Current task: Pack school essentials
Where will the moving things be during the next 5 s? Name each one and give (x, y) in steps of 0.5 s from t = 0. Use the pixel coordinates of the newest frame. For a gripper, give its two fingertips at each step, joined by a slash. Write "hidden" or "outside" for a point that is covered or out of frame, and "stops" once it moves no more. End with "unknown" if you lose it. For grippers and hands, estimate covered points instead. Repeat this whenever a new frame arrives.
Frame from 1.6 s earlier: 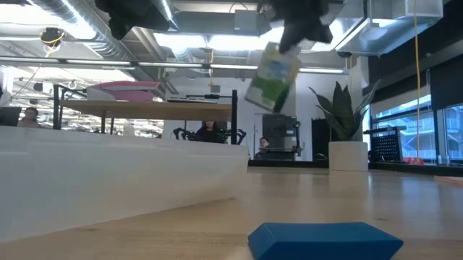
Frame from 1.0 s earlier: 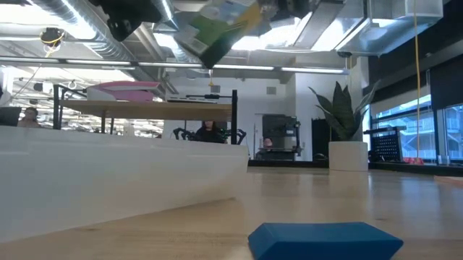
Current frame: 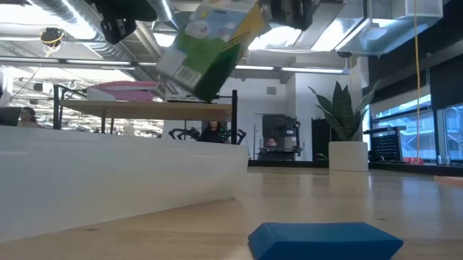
green and yellow crayon box: (210, 50) (201, 74) (194, 88) (192, 87) (194, 89) (205, 97) (211, 99) (214, 102) (209, 104) (197, 108) (193, 135)
robot's left gripper: (154, 16)/(154, 16) (137, 3)/(137, 3) outside (142, 3)/outside (147, 8)/outside (145, 10)/outside (136, 56)/(121, 45) (137, 65)/(122, 56) stops
robot's right gripper: outside (218, 33)/(218, 34) (216, 37)/(217, 37) (216, 37)/(217, 38) (217, 38)/(217, 38) (232, 50)/(232, 50) (235, 52)/(235, 53) (233, 50)/(236, 56) (217, 35)/(220, 41) (209, 38)/(212, 44) (226, 21)/(228, 26)

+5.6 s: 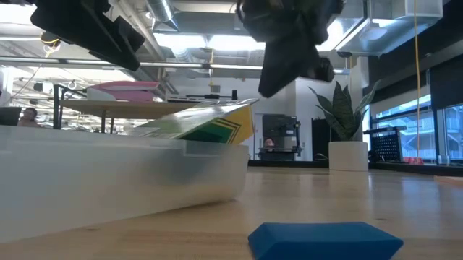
green and yellow crayon box: (192, 140) (192, 140) (178, 143) (157, 162) (148, 169) (148, 169) (148, 169) (148, 169) (146, 169) (137, 170) (132, 171)
robot's left gripper: (136, 68)/(120, 58) (136, 68)/(120, 59) (137, 68)/(121, 59) (136, 69)/(121, 60) (133, 55)/(117, 42) (103, 49)/(80, 29) (105, 53)/(84, 34) (105, 53)/(84, 35) (106, 54)/(85, 36) (109, 54)/(89, 37) (109, 54)/(89, 37)
robot's right gripper: (261, 95)/(264, 98) (246, 118)/(249, 121) (231, 102)/(234, 107) (220, 79)/(222, 84) (240, 82)/(241, 86) (237, 97)/(238, 101) (217, 127)/(218, 130) (207, 132)/(209, 135) (198, 134)/(201, 138) (204, 142)/(207, 145) (190, 143)/(194, 147)

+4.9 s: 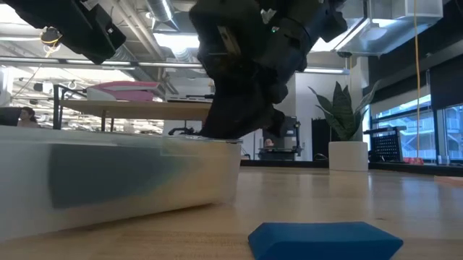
green and yellow crayon box: (137, 170) (110, 173) (105, 174) stops
robot's left gripper: (109, 54)/(89, 37) (107, 59)/(87, 43) (105, 64)/(86, 48) (113, 71)/(101, 56) (112, 55)/(109, 41) (110, 55)/(108, 40) (111, 54)/(108, 40) (53, 34)/(42, 10) outside outside outside
robot's right gripper: (200, 148)/(203, 150) (196, 148)/(199, 151) (241, 87)/(243, 91) (324, 12)/(324, 16) outside outside outside (248, 29)/(249, 32) (161, 82)/(161, 85) (142, 113)/(142, 115) (145, 131)/(145, 132)

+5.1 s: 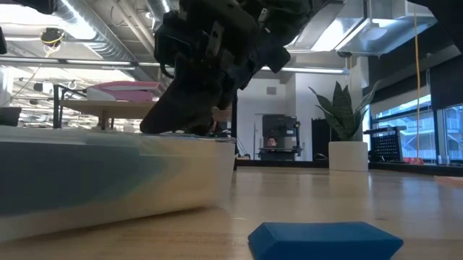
green and yellow crayon box: (105, 174) (117, 174) (132, 172) (177, 167) (203, 150) (214, 157) (209, 170) (234, 170) (258, 170) (281, 169) (294, 168)
translucent plastic pencil case: (107, 179) (111, 178) (116, 175) (127, 165) (132, 120) (136, 131) (143, 172) (167, 171) (190, 170) (217, 169) (238, 168)
robot's right gripper: (144, 130)/(145, 132) (158, 148)/(158, 149) (171, 152)/(171, 153) (214, 151)/(214, 151) (246, 161)/(246, 161) (230, 146)/(230, 146) (183, 128)/(183, 128) (198, 166)/(198, 166) (256, 179)/(256, 179) (274, 177)/(275, 177) (295, 172)/(295, 172)

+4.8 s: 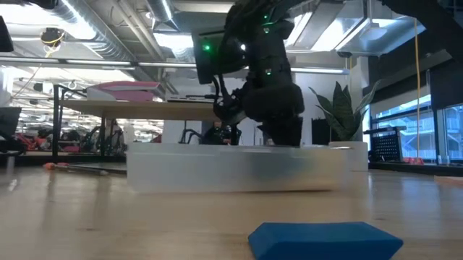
robot's left gripper: outside outside outside (63, 89)/(57, 78) (77, 93)/(72, 83) (64, 90)/(55, 79) (55, 80)/(27, 71) (66, 65)/(36, 52) (66, 64)/(36, 52) (69, 65)/(40, 53) (70, 64)/(41, 52)
robot's right gripper: (293, 173)/(294, 173) (288, 136)/(289, 136) (326, 46)/(327, 47) (370, 32)/(371, 33) outside outside/(326, 10) (326, 3)/(286, 48) (353, 145)/(285, 165) (314, 192)/(270, 184) (342, 230)/(290, 208) (342, 243)/(290, 217)

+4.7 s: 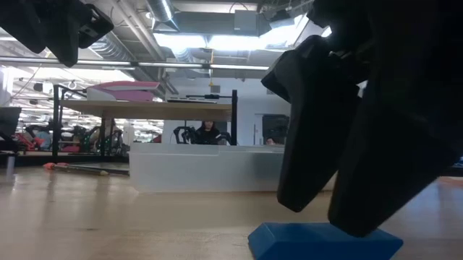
blue eraser: (324, 242) (319, 242) (315, 242) (314, 240) (310, 212) (276, 149) (265, 129) (237, 76) (237, 74) (255, 101) (264, 118)
robot's left gripper: (70, 64)/(40, 52) (70, 64)/(41, 52) (70, 64)/(41, 52) (70, 64)/(41, 52) (70, 64)/(41, 52) (70, 64)/(41, 52) (70, 64)/(41, 52) (70, 64)/(40, 52) (73, 65)/(43, 54) (96, 71)/(76, 62) (119, 76)/(109, 72)
robot's right gripper: (341, 229)/(290, 208) outside/(295, 235) outside/(304, 240) (311, 245)/(295, 233) (310, 208)/(294, 203) (277, 145)/(267, 150) (276, 120)/(266, 130) (237, 56)/(235, 70) (243, 74)/(240, 79) (257, 97)/(253, 98) (263, 115)/(259, 115)

